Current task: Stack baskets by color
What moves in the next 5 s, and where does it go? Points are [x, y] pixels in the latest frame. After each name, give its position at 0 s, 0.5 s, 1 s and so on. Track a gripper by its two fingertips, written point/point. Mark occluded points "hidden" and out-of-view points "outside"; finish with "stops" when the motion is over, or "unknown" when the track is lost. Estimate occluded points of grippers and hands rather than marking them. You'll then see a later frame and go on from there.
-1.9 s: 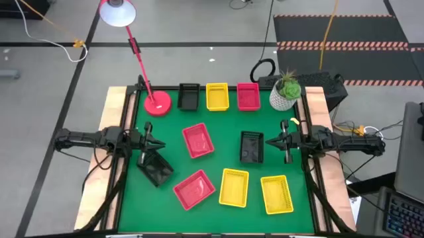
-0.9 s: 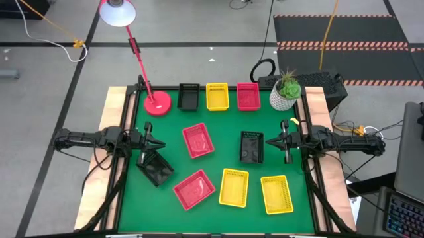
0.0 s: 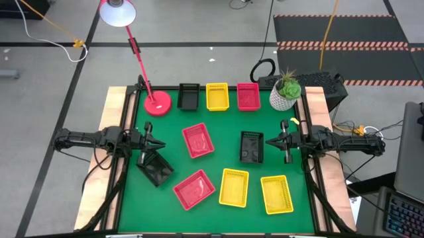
robot's left gripper: [166, 145]/[165, 147] [166, 145]/[165, 147] [166, 145]/[165, 147] [166, 145]/[165, 147] [166, 145]/[165, 147] [166, 145]/[165, 147] [166, 145]/[165, 147] [166, 145]/[165, 147] [165, 145]/[165, 147] [155, 133]/[154, 135] [139, 114]/[138, 116]
robot's right gripper: [265, 144]/[265, 144] [265, 144]/[265, 144] [265, 144]/[265, 144] [265, 144]/[265, 144] [265, 143]/[265, 143] [273, 136]/[273, 136] [284, 123]/[284, 123] [285, 111]/[285, 111] [281, 106]/[281, 106] stops

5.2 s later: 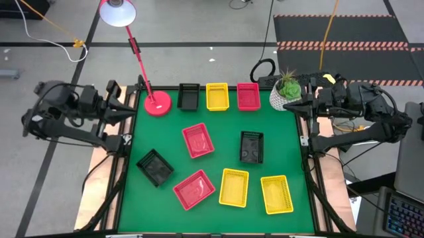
robot's left gripper: [140, 110]/[140, 113] [162, 121]/[161, 124] [173, 125]/[172, 128] [176, 129]/[176, 132] [177, 130]/[177, 132] [188, 135]/[187, 137] [193, 137]/[193, 140] [194, 138]/[194, 140] stops
robot's right gripper: [281, 107]/[281, 107] [281, 108]/[281, 108] [281, 109]/[281, 109] [276, 112]/[276, 112] [258, 119]/[258, 119] [258, 123]/[258, 123] [263, 134]/[264, 133] [261, 141]/[266, 136] [261, 141]/[269, 137] [259, 143]/[267, 140] [261, 141]/[265, 140]

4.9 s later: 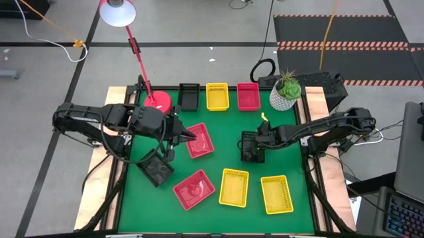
black plastic basket: [253, 147] [256, 150] [252, 147] [246, 141] [244, 132] [242, 133] [241, 133] [242, 133] [242, 133] [240, 130] [238, 128]
robot's left gripper: [197, 137]/[196, 139] [197, 137]/[196, 139] [197, 137]/[196, 139] [208, 138]/[208, 140] [217, 139]/[215, 149] [226, 145]/[223, 157] [232, 144]/[228, 157] [230, 136]/[227, 146] [229, 138]/[228, 141] stops
robot's right gripper: [261, 142]/[265, 140] [262, 141]/[263, 140] [254, 137]/[255, 137] [244, 128]/[244, 128] [242, 118]/[243, 118] [238, 121]/[238, 120] [237, 121]/[238, 121] [237, 121]/[238, 120] [237, 120]/[237, 120] [236, 120]/[237, 119] [233, 118]/[235, 113]

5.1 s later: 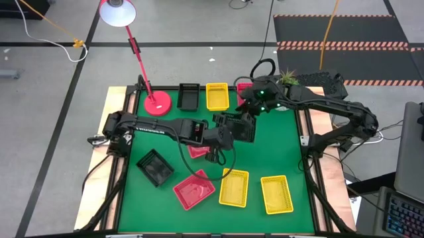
black plastic basket: [238, 127] [222, 112] [206, 97] [195, 84] [191, 75] [183, 73] [182, 77] [184, 81] [186, 86] [188, 88] [188, 92]
robot's left gripper: [227, 137]/[227, 137] [219, 133]/[219, 133] [202, 114]/[202, 114] [192, 95]/[193, 95] [195, 87]/[195, 87] [188, 82]/[188, 82] [189, 86]/[190, 86] [192, 89]/[192, 89] [194, 93]/[194, 93] [196, 94]/[197, 94] [195, 98]/[196, 98]
robot's right gripper: [233, 116]/[235, 110] [253, 112]/[256, 104] [254, 129]/[256, 121] [249, 140]/[250, 132] stops

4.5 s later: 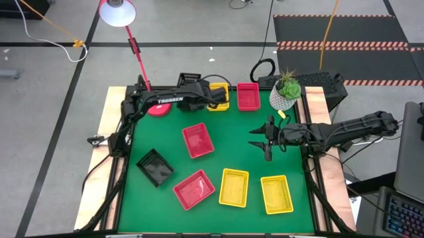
black plastic basket: [188, 88] [188, 92] [188, 95] stops
robot's left gripper: [196, 94]/[197, 94] [195, 98]/[196, 98] [195, 99]/[196, 99] [196, 99]/[198, 99] [196, 97]/[201, 98] [197, 91]/[202, 95] [195, 103]/[199, 109] [194, 132]/[196, 140] [188, 145]/[188, 153] [192, 148]/[192, 156] [193, 152]/[193, 160]
robot's right gripper: [248, 142]/[249, 133] [248, 142]/[249, 133] [248, 142]/[249, 133] [248, 142]/[249, 133] [248, 142]/[249, 133] [248, 142]/[249, 133] [248, 142]/[249, 133] [248, 142]/[249, 134] [248, 147]/[249, 139] [251, 157]/[251, 148] [256, 167]/[256, 158]

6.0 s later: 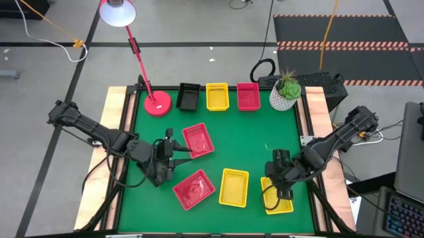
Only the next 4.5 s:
yellow plastic basket: [277, 194] [277, 194] [277, 194] [277, 194] [276, 194] [276, 193] [272, 190] [267, 185] [260, 172] [255, 158]
robot's left gripper: [193, 152]/[193, 160] [193, 152]/[193, 160] [193, 152]/[193, 160] [193, 152]/[193, 160] [193, 152]/[193, 160] [193, 152]/[193, 160] [193, 152]/[193, 160] [194, 151]/[194, 160] [200, 153]/[200, 162] [212, 163]/[212, 172]
robot's right gripper: [273, 183]/[273, 174] [274, 183]/[272, 174] [276, 182]/[275, 173] [276, 177]/[276, 173] [276, 176]/[276, 174] [276, 176]/[276, 175] [276, 175]/[276, 174] [275, 171]/[275, 170] [267, 159]/[267, 159] [265, 149]/[266, 148]

